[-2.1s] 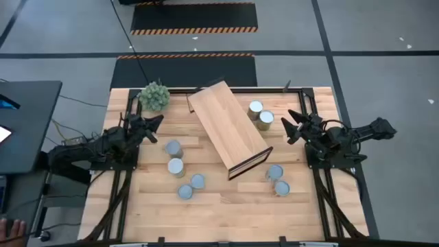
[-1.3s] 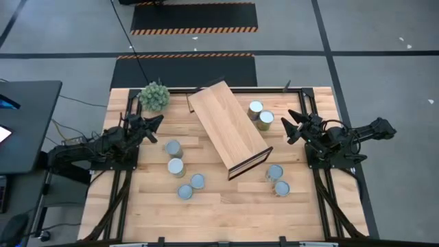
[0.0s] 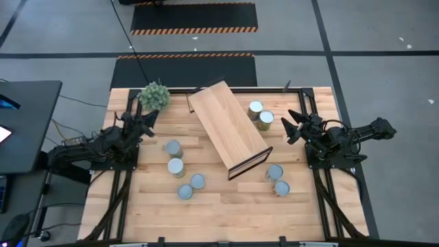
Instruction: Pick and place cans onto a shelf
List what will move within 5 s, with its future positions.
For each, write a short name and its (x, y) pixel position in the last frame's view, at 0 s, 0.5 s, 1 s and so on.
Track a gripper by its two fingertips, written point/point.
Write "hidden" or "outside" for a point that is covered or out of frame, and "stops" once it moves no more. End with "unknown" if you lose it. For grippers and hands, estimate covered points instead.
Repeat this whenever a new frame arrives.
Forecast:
robot's left gripper: (158, 110)/(159, 111) (153, 106)/(153, 106) (150, 110)/(149, 110) (155, 111)/(155, 113) (158, 111)/(159, 116) (163, 122)/(166, 129) (164, 132)/(168, 140) (160, 135)/(166, 146) (160, 136)/(164, 151) (158, 139)/(162, 154) (164, 138)/(169, 152)
robot's right gripper: (281, 117)/(289, 110) (281, 117)/(289, 110) (284, 115)/(290, 108) (301, 101)/(300, 100) (303, 100)/(299, 100) (289, 103)/(291, 100) (275, 110)/(282, 102) (266, 114)/(273, 104) (262, 113)/(270, 104) stops

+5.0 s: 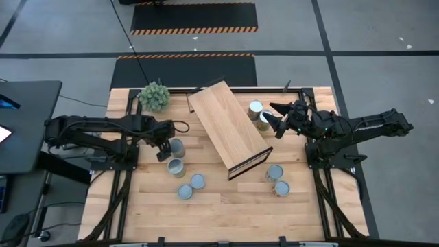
blue-labelled can: (177, 148) (182, 145) (182, 145) (182, 145) (183, 145) (184, 144) (190, 128) (204, 109) (219, 101) (219, 97) (219, 93)
robot's left gripper: (164, 138)/(170, 152) (171, 136)/(178, 150) (172, 137)/(176, 153) (179, 133)/(181, 150) (182, 134)/(185, 150) (183, 137)/(186, 149) (183, 116)/(188, 128) (208, 92)/(212, 105) (221, 92)/(219, 106) (222, 85)/(221, 103) (215, 76)/(214, 94)

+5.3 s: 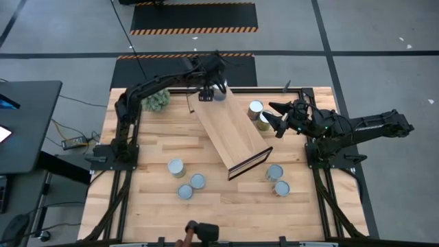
green-labelled can: (176, 167) (176, 167) (176, 167) (176, 167) (176, 167) (176, 167) (176, 167) (177, 167) (179, 164) (180, 149) (181, 134)
robot's left gripper: (210, 70)/(211, 89) (209, 65)/(212, 83) (197, 82)/(201, 100) (180, 107)/(186, 124) (160, 138)/(167, 153) (158, 164)/(162, 180) (155, 165)/(160, 180) (170, 161)/(174, 177) (178, 161)/(182, 176) (179, 159)/(183, 171) (181, 135)/(187, 146)

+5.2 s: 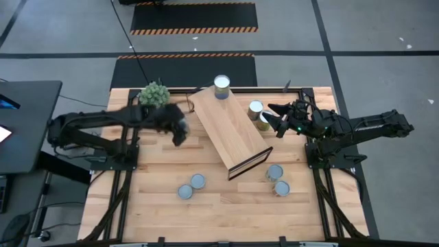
green-labelled can: (181, 128) (194, 109) (205, 93) (203, 94) stops
olive-labelled can: (265, 120) (265, 120) (265, 120) (265, 120) (265, 120) (265, 120) (265, 120) (265, 120) (264, 120) (264, 117) (264, 110)
robot's left gripper: (180, 121)/(187, 132) (194, 90)/(202, 101) (202, 88)/(209, 99) (200, 89)/(207, 100) (199, 88)/(207, 102) (195, 78)/(204, 94) (190, 75)/(200, 91) (186, 73)/(196, 89) (181, 71)/(191, 87) stops
robot's right gripper: (262, 112)/(268, 104) (262, 112)/(268, 104) (262, 112)/(268, 104) (262, 112)/(268, 104) (262, 112)/(268, 104) (261, 110)/(269, 102) (262, 118)/(272, 107) (260, 121)/(270, 109) (261, 122)/(271, 111) (261, 124)/(268, 115) (264, 117)/(270, 106)

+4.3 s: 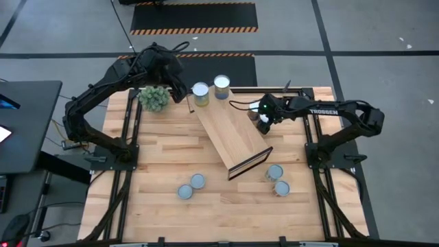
olive-labelled can: (264, 120) (264, 113) (256, 103) (239, 99) (231, 102) stops
robot's left gripper: (181, 71)/(191, 88) (180, 72)/(189, 88) (180, 72)/(189, 88) (179, 73)/(189, 89) (179, 73)/(188, 89) (179, 73)/(188, 90) (178, 74)/(188, 90) (180, 76)/(189, 92) (187, 114)/(188, 130) (184, 137)/(188, 154) (189, 138)/(192, 155)
robot's right gripper: (260, 125)/(270, 115) (265, 124)/(273, 114) (258, 103)/(265, 92) (234, 104)/(239, 92) (229, 107)/(234, 95) (228, 108)/(234, 95) (227, 105)/(234, 89) (227, 101)/(234, 86) (233, 96)/(241, 80) (248, 100)/(257, 84) (258, 120)/(267, 105)

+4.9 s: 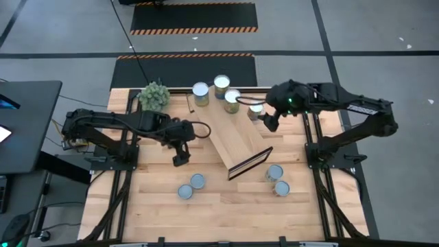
robot's left gripper: (186, 139)/(190, 156) (182, 133)/(183, 152) (168, 133)/(171, 150) (165, 127)/(170, 143) (165, 125)/(171, 141) stops
robot's right gripper: (257, 117)/(265, 102) (262, 124)/(273, 111) (274, 143)/(287, 133) (278, 159)/(290, 150) (272, 174)/(285, 164) (269, 174)/(281, 164) (266, 178)/(278, 168) (265, 178)/(277, 168) (267, 177)/(276, 170) (269, 175)/(278, 167) (277, 173)/(284, 165)

